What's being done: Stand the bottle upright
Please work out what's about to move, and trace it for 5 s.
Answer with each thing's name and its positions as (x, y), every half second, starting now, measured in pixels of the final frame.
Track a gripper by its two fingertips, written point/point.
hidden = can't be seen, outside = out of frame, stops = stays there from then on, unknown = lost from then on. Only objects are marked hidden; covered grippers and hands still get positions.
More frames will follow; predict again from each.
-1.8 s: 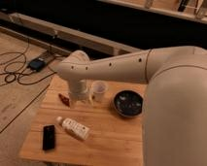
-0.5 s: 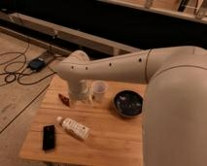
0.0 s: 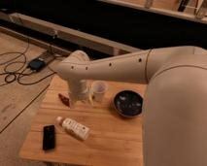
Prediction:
robot's right gripper: (73, 109)/(93, 107) (73, 109)/(93, 107) (73, 109)/(93, 107) (66, 119)/(84, 110) (58, 129)/(74, 115) (60, 131)/(74, 116) (64, 131)/(76, 117) (65, 131)/(77, 118) (65, 132)/(77, 118) (62, 131)/(79, 116) (64, 129)/(81, 114)

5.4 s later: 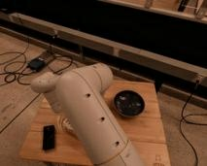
white plastic bottle: (75, 129) (74, 129) (74, 129) (72, 127) (69, 123) (68, 112) (68, 106) (70, 105) (69, 104) (68, 101) (70, 102)
robot's right gripper: (64, 131)/(81, 116) (63, 133)/(80, 118) (66, 134)/(79, 120) (70, 129)/(73, 125) (66, 120)/(68, 119) (64, 109)/(65, 108) (63, 102)/(64, 102) (68, 101)/(69, 100) (67, 101)/(68, 100) (66, 98)/(67, 97) (70, 101)/(71, 100)

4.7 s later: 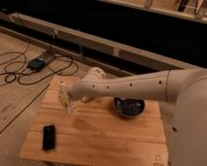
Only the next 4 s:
white plastic bottle: (68, 100) (71, 104) (74, 108) (75, 107) (76, 106) (77, 106) (75, 108) stops
robot's right gripper: (67, 98)/(68, 97) (71, 102)/(72, 102) (74, 106)/(75, 105) (77, 104)/(78, 103) (78, 102)/(79, 101) (76, 104)/(77, 104) (70, 110)/(80, 103) (67, 113)/(83, 102) (66, 115)/(83, 104)

